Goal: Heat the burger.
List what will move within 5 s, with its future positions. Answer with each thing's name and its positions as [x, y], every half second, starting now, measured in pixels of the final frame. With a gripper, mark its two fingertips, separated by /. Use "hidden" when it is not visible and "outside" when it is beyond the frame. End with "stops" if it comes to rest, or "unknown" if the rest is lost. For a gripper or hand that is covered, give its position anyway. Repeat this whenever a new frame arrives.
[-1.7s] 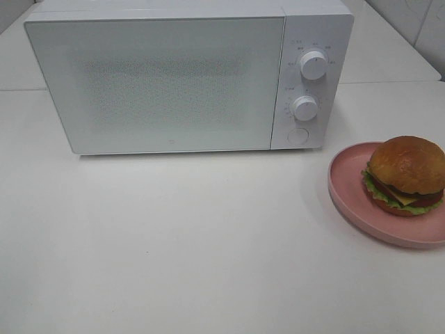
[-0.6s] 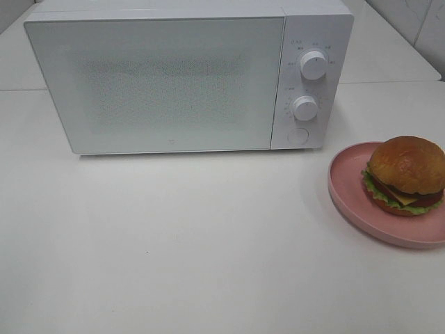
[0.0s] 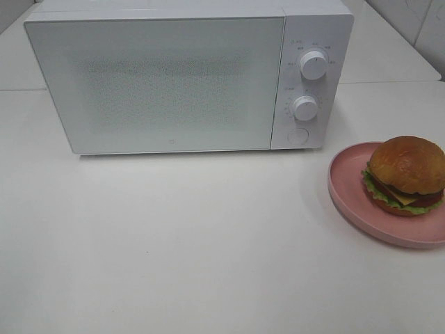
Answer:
black robot gripper: outside outside outside outside outside outside [314, 69]/[316, 65] [292, 95]/[294, 91] [281, 113]/[283, 114] [256, 118]/[257, 122] [259, 118]/[260, 121]

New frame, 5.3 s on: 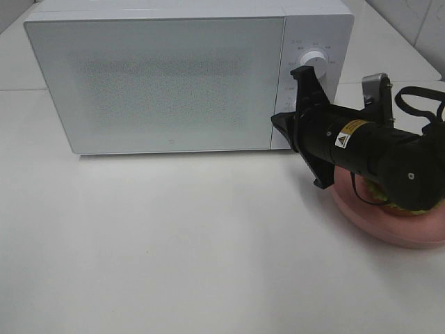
white microwave door: [163, 85] [163, 85] [163, 85] [163, 85] [163, 85] [163, 86] [163, 87] [163, 88] [145, 107] [115, 138] [95, 157]
black robot gripper: [272, 118]/[273, 121] [275, 123]/[276, 127] [286, 125]/[286, 128] [293, 130]/[294, 133] [297, 131]/[297, 135] [296, 131]/[297, 135] [295, 131]/[296, 135] [294, 131]/[295, 135] [290, 129]/[291, 132] [284, 124]/[285, 127] [269, 121]/[270, 124]

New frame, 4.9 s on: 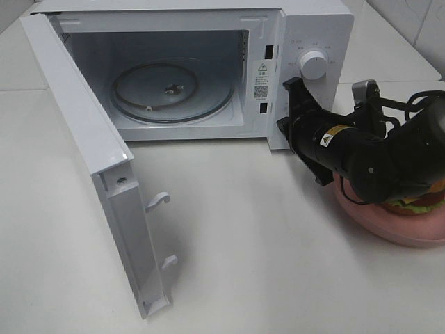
black robot gripper: [277, 122]/[278, 125] [240, 123]/[241, 124] [229, 139]/[229, 134] [251, 146]/[251, 141] [283, 153]/[288, 147] [311, 167]/[334, 156] [310, 189]/[357, 172] [312, 218]/[362, 197] [319, 237]/[362, 210] [329, 232]/[352, 215] [342, 224]/[347, 217]

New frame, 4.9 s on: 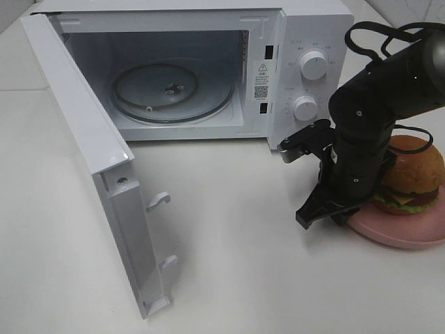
pink plate: [396, 196] [398, 193] [357, 192] [315, 190] [273, 189] [250, 183] [227, 177] [212, 166] [207, 150] [197, 138] [179, 129]
burger: [403, 175] [403, 173] [361, 170] [318, 166] [275, 163] [250, 158] [225, 154] [207, 143] [203, 126] [195, 114] [177, 107]
black robot gripper: [341, 224]/[346, 217] [345, 222]/[350, 214] [328, 220]/[331, 212] [311, 219]/[313, 211] [295, 217]/[295, 209] [282, 210]/[283, 201] [269, 202]/[271, 194] [259, 190]/[262, 182] [253, 173]/[257, 165] [242, 159]/[245, 151] [222, 145]/[225, 138]

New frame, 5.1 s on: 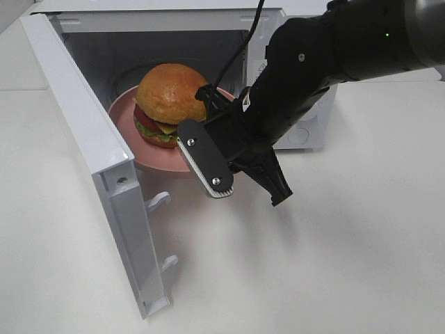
pink plate: [176, 127] [162, 114] [147, 102] [156, 92] [172, 93] [175, 93] stops
burger: [173, 106] [157, 93] [141, 80] [154, 72] [172, 71] [175, 73] stops
black robot gripper: [218, 143]/[221, 136] [200, 129]/[203, 122] [183, 116]/[186, 109] [178, 122]/[181, 115] [182, 126]/[185, 119] [179, 126]/[187, 119] [175, 129]/[189, 123] [170, 136]/[191, 129] [174, 130]/[194, 120] [181, 140]/[207, 118] [188, 156]/[222, 136]

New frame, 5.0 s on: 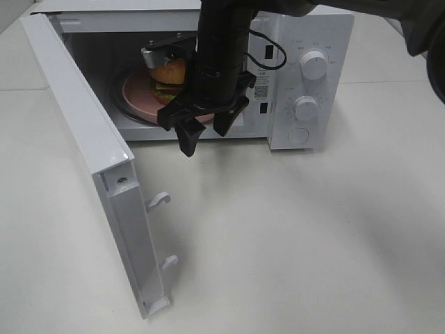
black robot gripper: [188, 156]/[222, 136] [188, 135]/[228, 121] [238, 134]/[280, 119] [346, 119]/[395, 112] [444, 137]/[444, 131] outside outside outside outside outside outside

